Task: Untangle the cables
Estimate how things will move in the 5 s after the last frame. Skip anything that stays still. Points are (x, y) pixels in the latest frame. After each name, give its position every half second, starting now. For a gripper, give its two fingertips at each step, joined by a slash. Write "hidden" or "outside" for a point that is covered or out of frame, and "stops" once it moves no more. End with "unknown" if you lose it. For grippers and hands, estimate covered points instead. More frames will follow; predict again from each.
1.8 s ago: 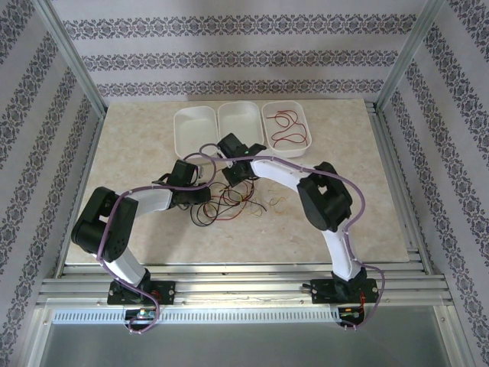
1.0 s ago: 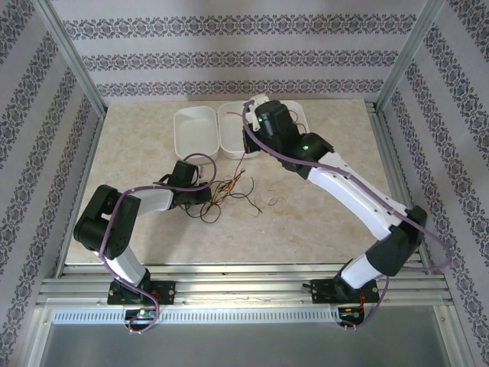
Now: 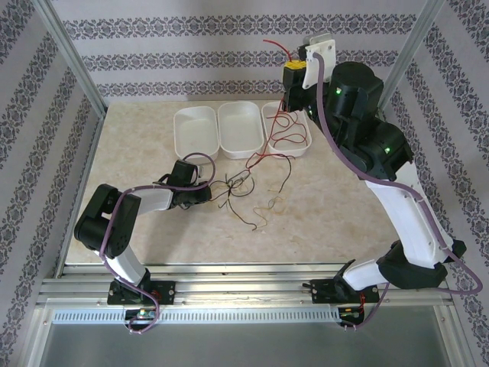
red cable: (271, 127) (269, 135) (266, 130) (263, 127) (260, 124) (272, 106) (301, 104) (303, 112) (285, 117) (279, 123) (282, 127)
black cable: (228, 188) (237, 185) (239, 187) (240, 190) stops
black cable: (232, 203) (252, 212) (253, 213) (253, 214) (254, 216) (252, 217) (250, 217) stops
thin yellow wire: (255, 212) (264, 223) stops
robot's left gripper: (209, 195)/(209, 195) (217, 156)/(226, 157) (241, 180)/(254, 196) (259, 174)/(272, 190) (263, 169)/(268, 174) (261, 179)/(262, 180) (256, 180)/(256, 180) (253, 185)/(253, 185) stops
robot's right gripper: (288, 66)/(289, 65) (269, 78)/(270, 78) (266, 76)/(267, 75) (256, 73)/(257, 73) (256, 81)/(257, 81) (284, 40)/(285, 40) (312, 1)/(313, 1) outside (291, 26)/(292, 26) (290, 46)/(291, 45) (292, 59)/(293, 59)

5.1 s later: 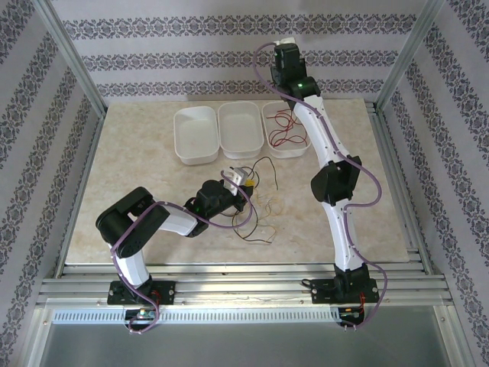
black cable: (259, 174) (258, 174) (258, 174) (258, 175) (258, 175) (259, 170) (260, 165) (263, 159) (269, 144) (274, 127) (275, 113)
black cable: (241, 193) (241, 193) (241, 193) (241, 193) (240, 193) (239, 194) (238, 195) (238, 193) (242, 182) (244, 178) (245, 179)
black cable: (248, 218) (248, 218) (248, 218) (248, 218) (247, 218) (247, 217) (247, 215) (247, 211) (255, 195) (258, 185) (258, 179)
robot's left gripper: (252, 182)/(253, 183) (251, 182)/(252, 182) (251, 184)/(252, 184) (251, 184)/(251, 185) (251, 185)/(252, 185) (251, 184)/(251, 185) (253, 177)/(254, 178) (258, 167)/(258, 167) (266, 149)/(267, 149) (272, 128)/(273, 129) (273, 112)/(274, 112)
robot's right gripper: (292, 66)/(292, 66) (288, 100)/(289, 100) (284, 119)/(285, 119) (280, 125)/(291, 122) (285, 108)/(295, 106) (288, 113)/(296, 111) (303, 117)/(315, 117) (297, 156)/(311, 157) (298, 157)/(316, 160) (294, 162)/(312, 165) (287, 162)/(305, 164)

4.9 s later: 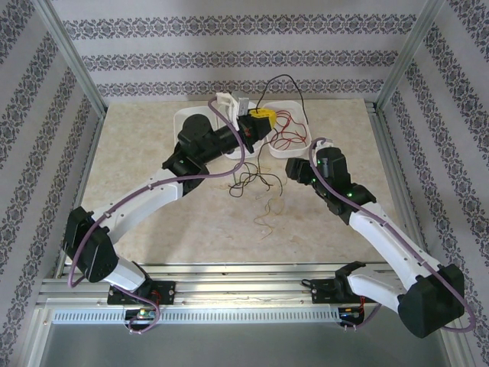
black cable: (275, 113) (276, 109) (269, 97) (251, 80) (252, 65) (252, 78) (245, 93) (237, 108) (237, 116) (239, 121) (239, 126)
black cable: (258, 179) (257, 180) (258, 185) (261, 196) stops
robot's left gripper: (274, 113)/(274, 114) (275, 104)/(275, 105) (273, 102)/(274, 103) (247, 69)/(248, 69) (247, 46)/(248, 46) (252, 65)/(253, 65) (241, 92)/(242, 92) (234, 103)/(235, 103) (243, 117)/(243, 117) (235, 131)/(236, 131) (222, 132)/(223, 132)
robot's right gripper: (290, 162)/(308, 164) (258, 173)/(276, 169) (253, 170)/(265, 166) (259, 182)/(270, 179) (264, 175)/(278, 172) (281, 165)/(299, 164) (282, 166)/(300, 165) stops

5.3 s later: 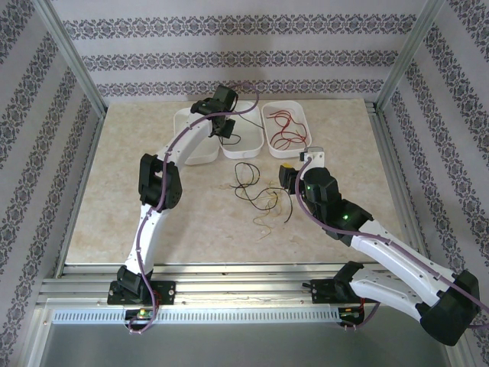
robot's left gripper: (218, 129)/(219, 129) (216, 131)/(216, 132) (213, 131)/(214, 132) (230, 130)/(231, 130) (235, 139)/(237, 141) (230, 131)/(246, 140) (226, 118)/(243, 127) (225, 139)/(243, 152) (234, 150)/(243, 167) (239, 158)/(244, 171) (240, 166)/(243, 172)
robot's right gripper: (285, 165)/(304, 164) (284, 166)/(303, 165) (285, 165)/(303, 165) (285, 165)/(304, 165) (283, 167)/(302, 166) (283, 166)/(302, 165) (283, 166)/(301, 165) (283, 168)/(307, 169) (289, 166)/(317, 171) stops

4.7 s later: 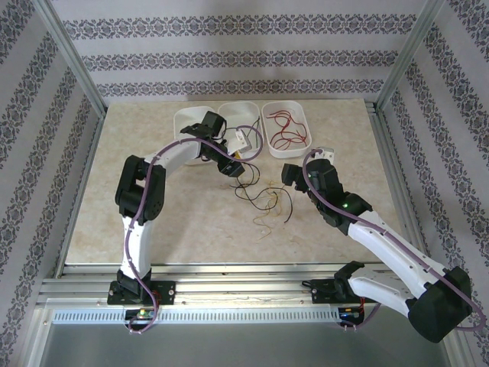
black cable: (249, 183) (250, 184) (250, 184) (250, 181) (253, 162) (248, 155) (226, 113) (231, 94) (234, 98) (241, 119) (240, 131)
black cable: (264, 193) (264, 193) (264, 193) (265, 192) (266, 182) (254, 190) (254, 182) (251, 190) stops
robot's left gripper: (239, 160)/(243, 171) (243, 168)/(244, 173) (244, 170)/(246, 178) (245, 177)/(245, 177) (246, 151)/(247, 151) (239, 144)/(240, 144) (199, 97)/(200, 97) (214, 75)/(214, 75) (220, 80)/(220, 80) (234, 108)/(234, 108) (230, 117)/(239, 122)
robot's right gripper: (290, 167)/(317, 172) (290, 168)/(317, 173) (290, 169)/(317, 174) (291, 170)/(318, 175) (288, 171)/(315, 176) (274, 168)/(300, 170) (281, 165)/(308, 168) (282, 166)/(309, 169) (286, 166)/(314, 170) stops

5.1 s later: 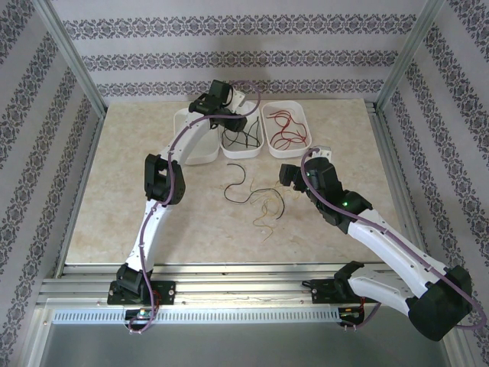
black cable: (251, 190) (251, 190) (251, 190) (251, 190) (251, 190) (252, 191) (252, 192) (252, 195) (248, 183) (244, 158) (244, 141)
thin yellow wire: (264, 221) (264, 221) (264, 221) (264, 221) (264, 221) (264, 221) (264, 221) (264, 221) (260, 216) (251, 207) (246, 206)
thin yellow wire: (266, 196) (266, 196) (266, 196) (266, 196) (266, 196) (266, 196) (266, 196) (266, 196) (265, 194) (255, 191) (242, 190)
robot's left gripper: (228, 117)/(240, 123) (223, 104)/(243, 115) (205, 101)/(229, 110) (204, 178)/(227, 180) (213, 194)/(229, 192) (221, 197)/(232, 195) (221, 198)/(228, 197) (224, 199)/(224, 199) (224, 175)/(224, 175) (224, 152)/(224, 152) (221, 129)/(221, 129)
robot's right gripper: (287, 167)/(315, 171) (286, 168)/(314, 171) (285, 173)/(313, 176) (287, 174)/(315, 178) (286, 174)/(314, 178) (287, 176)/(315, 180) (289, 179)/(316, 183) (290, 179)/(316, 184) (287, 180)/(314, 185) stops

